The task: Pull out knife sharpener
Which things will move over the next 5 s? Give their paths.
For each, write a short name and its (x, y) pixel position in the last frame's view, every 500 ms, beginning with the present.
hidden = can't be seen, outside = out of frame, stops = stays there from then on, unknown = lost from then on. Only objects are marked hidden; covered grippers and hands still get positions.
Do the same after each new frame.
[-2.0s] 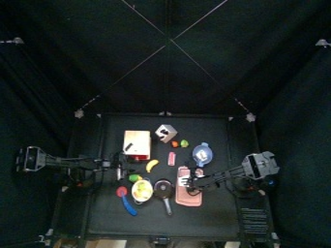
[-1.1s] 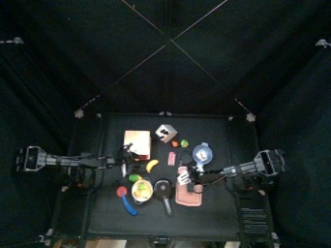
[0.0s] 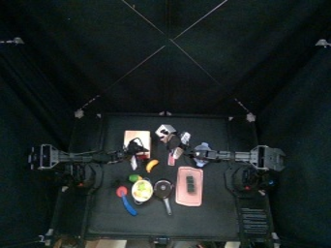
robot's right gripper: (171, 140) (167, 135) (167, 132) (168, 133) (166, 132) (166, 132) (169, 137) (167, 137) (166, 139) stops

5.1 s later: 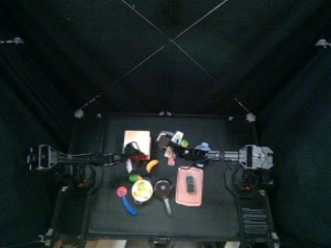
silver knife block: (166, 139) (166, 140) (165, 141) (165, 142) (164, 145) (164, 146) (164, 148) (164, 150) (165, 150) (167, 149) (167, 147)
robot's left gripper: (142, 159) (142, 159) (142, 159) (142, 159) (142, 159) (142, 159) (142, 159) (149, 156) (155, 153) (159, 153) (162, 153)
robot's right gripper: (166, 140) (165, 141) (164, 143) (163, 144) (162, 146) (162, 149) (161, 152) (162, 153) (167, 152) stops

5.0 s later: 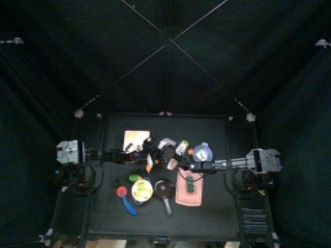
robot's left gripper: (162, 154) (162, 153) (162, 153) (160, 153) (159, 152) (155, 151) (149, 150) (152, 154) (155, 150) (158, 150) (159, 151)
robot's right gripper: (168, 150) (167, 150) (167, 152) (166, 153) (165, 151) (163, 150) stops

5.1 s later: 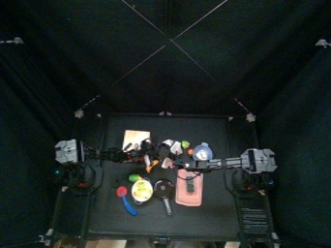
silver knife block: (168, 148) (169, 148) (170, 147) (171, 147) (167, 147) (159, 145) (161, 145) (163, 145) stops
robot's left gripper: (159, 151) (159, 151) (159, 151) (159, 151) (152, 151) (143, 151) stops

